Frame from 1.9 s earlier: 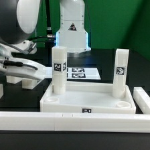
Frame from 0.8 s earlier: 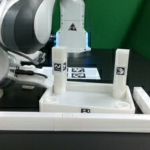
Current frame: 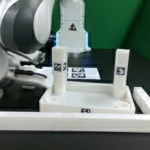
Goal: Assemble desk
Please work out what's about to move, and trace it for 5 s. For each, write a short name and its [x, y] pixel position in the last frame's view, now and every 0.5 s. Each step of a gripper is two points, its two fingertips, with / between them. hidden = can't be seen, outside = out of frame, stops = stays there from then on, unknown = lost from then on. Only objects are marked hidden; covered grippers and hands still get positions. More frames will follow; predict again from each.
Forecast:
white desk leg: [34, 79] [22, 67] [18, 69] [14, 60] [15, 56] [16, 59] [48, 55] [56, 59] [91, 62] [110, 63] [116, 65]
gripper: [23, 82]/[32, 83] [14, 71]/[23, 72] [10, 70]/[21, 71] [3, 56]/[14, 57] [0, 52]/[13, 53] [5, 41]/[19, 42] [34, 36]/[48, 36] [47, 37]/[62, 37] [83, 38]/[99, 37] [97, 39]/[113, 38] [107, 41]/[123, 40]

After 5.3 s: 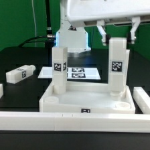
white desk leg: [117, 67] [124, 71] [129, 74] [130, 76] [128, 77] [128, 79] [129, 82] stops
gripper: [111, 43]/[126, 42] [119, 49]/[134, 49] [123, 51]/[138, 51] [127, 52]/[142, 52] [123, 53]/[138, 53] [123, 57]/[138, 57] [125, 60]/[139, 61] [116, 60]/[147, 61] [113, 50]/[147, 50] [112, 56]/[144, 56] [110, 58]/[142, 59]

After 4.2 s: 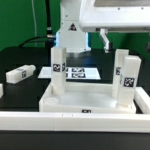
white desk leg: [129, 82] [129, 82] [129, 82] [129, 82] [127, 82] [128, 82] [131, 82] [134, 82] [136, 83] stops
white desk top: [87, 99] [87, 99] [87, 99] [87, 99] [88, 99] [89, 100] [93, 100] [94, 100] [95, 101] stops
gripper: [113, 51]/[146, 51] [110, 57]/[142, 57] [111, 58]/[143, 59] [115, 62]/[143, 62] [122, 62]/[136, 63] [122, 62]/[136, 63] [126, 62]/[136, 64] [130, 62]/[136, 65] [123, 63]/[147, 69] [123, 65]/outside [121, 66]/outside

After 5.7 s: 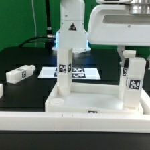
white desk leg: [135, 83] [134, 83] [135, 83] [139, 83] [140, 84] [140, 84] [140, 84] [140, 84] [140, 84] stops
white desk top: [94, 100] [95, 101] [96, 101] [98, 102] stops
gripper: [129, 67]/[143, 68] [129, 67]/[143, 68] [131, 67]/[143, 69] [137, 67]/[144, 70] [135, 67]/[147, 72] [129, 67]/outside [128, 68]/outside [125, 69]/outside [133, 69]/[148, 70] [133, 69]/[148, 70] [136, 69]/[148, 71]

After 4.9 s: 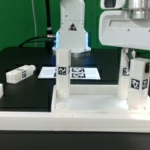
gripper: [135, 69]/[147, 71] [140, 68]/[148, 71] [138, 67]/outside [129, 66]/outside [126, 68]/outside [124, 69]/outside [132, 69]/[146, 69] [132, 68]/[147, 70] [135, 69]/[146, 71] [138, 68]/[145, 72] [134, 67]/[149, 74]

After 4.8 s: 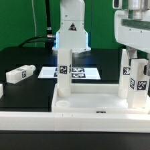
white desk leg: [139, 84] [139, 84] [139, 84] [139, 84] [138, 84] [137, 84] [136, 84] [137, 85] [139, 85] stops
gripper: [137, 68]/[146, 72] [130, 67]/outside [125, 70]/outside [123, 72]/outside [126, 74]/outside [131, 74]/[145, 74] [130, 73]/[145, 75] [132, 73]/[145, 76] [134, 73]/[143, 76] [131, 72]/[148, 78] [129, 71]/outside

